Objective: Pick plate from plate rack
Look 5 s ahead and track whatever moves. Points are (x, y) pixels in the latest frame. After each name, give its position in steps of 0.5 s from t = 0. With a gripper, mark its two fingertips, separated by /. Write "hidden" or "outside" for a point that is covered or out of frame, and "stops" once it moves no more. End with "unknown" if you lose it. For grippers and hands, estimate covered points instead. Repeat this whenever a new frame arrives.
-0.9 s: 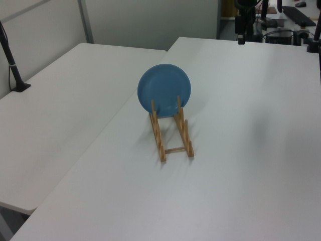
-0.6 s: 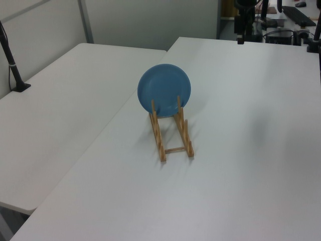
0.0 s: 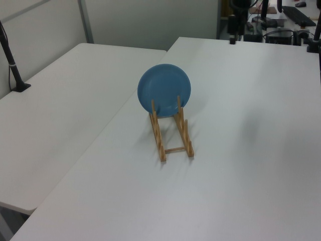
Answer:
blue plate: (164, 90) (164, 90) (164, 90) (164, 90) (164, 90) (164, 88) (157, 77) (152, 58) (169, 47) (224, 64) (240, 90)
gripper: (240, 35)/(233, 44) (201, 42)/(194, 53) (182, 54)/(176, 69) (174, 56)/(169, 69) (170, 62)/(168, 68) (170, 63)/(168, 67) (168, 57)/(167, 59) (168, 35)/(167, 37) (184, 30)/(183, 31) (235, 50)/(235, 50) (241, 75)/(241, 76)

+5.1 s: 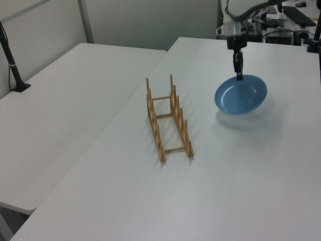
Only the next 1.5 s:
blue plate: (241, 94) (241, 105) (241, 107) (241, 107)
gripper: (241, 79)/(241, 79) (240, 89)/(240, 89) (247, 84)/(247, 90) (249, 53)/(246, 63)

